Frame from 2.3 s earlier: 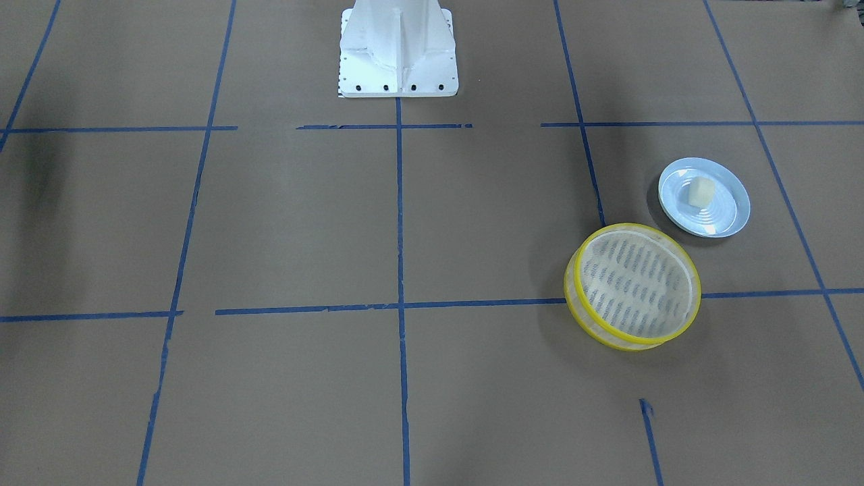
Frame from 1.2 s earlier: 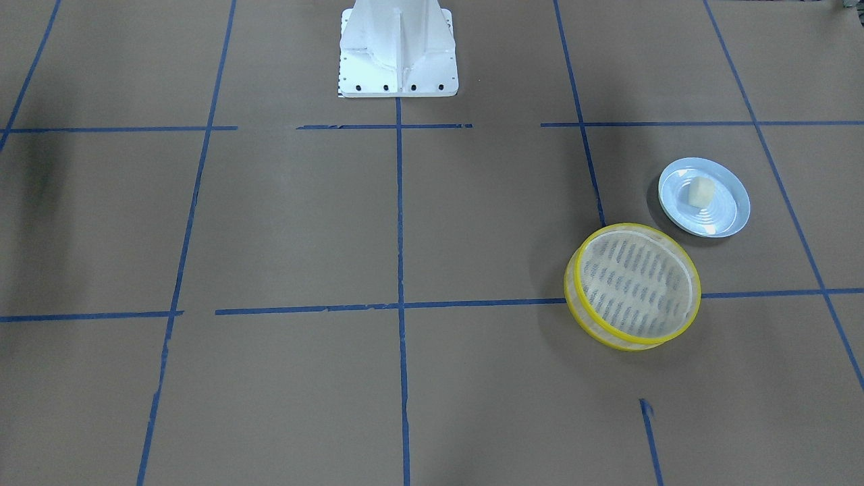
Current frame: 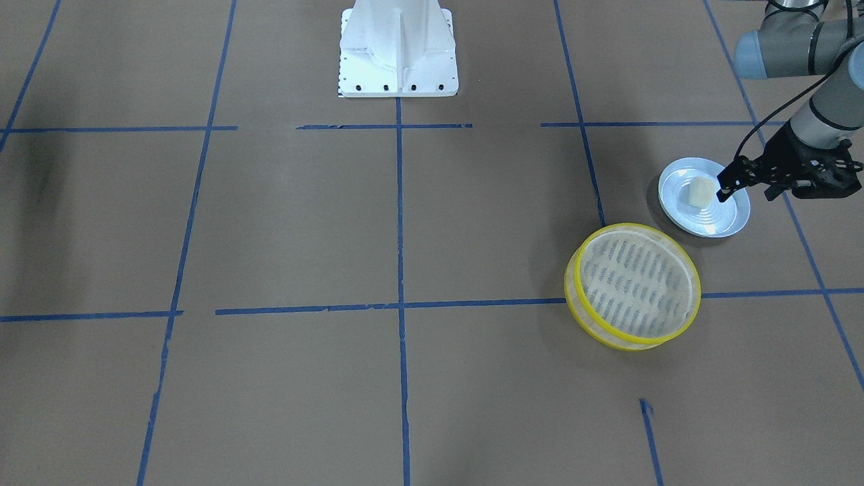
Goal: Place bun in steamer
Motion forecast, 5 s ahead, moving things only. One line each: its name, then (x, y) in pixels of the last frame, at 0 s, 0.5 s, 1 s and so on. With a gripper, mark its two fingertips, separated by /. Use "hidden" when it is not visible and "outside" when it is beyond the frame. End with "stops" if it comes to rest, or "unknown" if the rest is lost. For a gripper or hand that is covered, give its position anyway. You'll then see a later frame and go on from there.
white bun: (701, 192) (701, 192) (701, 192) (701, 192) (702, 192) (703, 191) (704, 185) (703, 186) (695, 211) (679, 238) (651, 266)
robot's left gripper: (765, 197)/(720, 199) (734, 189)/(692, 190) (731, 193)/(690, 194) (727, 195)/(687, 195) (721, 193)/(682, 192) (707, 188)/(689, 187) (699, 186)/(695, 186) (701, 174)/(698, 173) (709, 186)/(706, 186) (679, 229)/(672, 229) (652, 260)/(639, 260)

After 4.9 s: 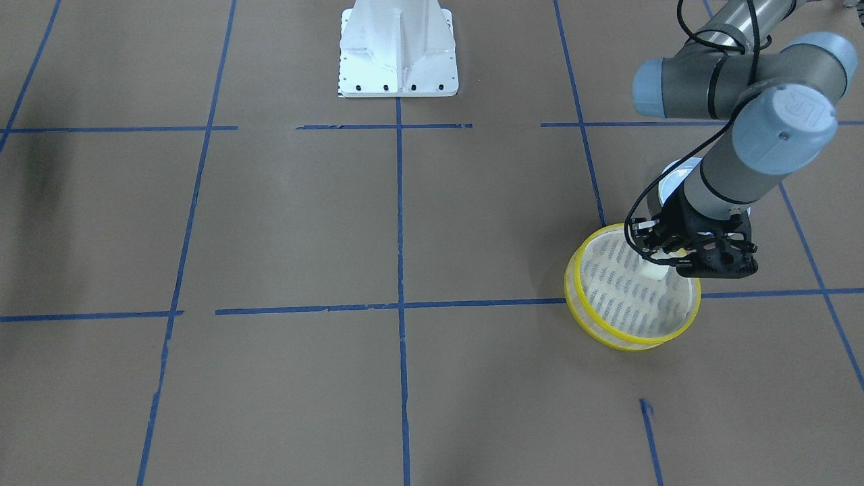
white bun: (655, 265) (640, 269) (635, 272) stops
robot's left gripper: (657, 253)/(644, 253) (638, 268)/(627, 268) (639, 271)/(622, 270) (654, 271)/(612, 268) (680, 267)/(627, 263) (809, 255)/(746, 251) outside outside outside outside outside

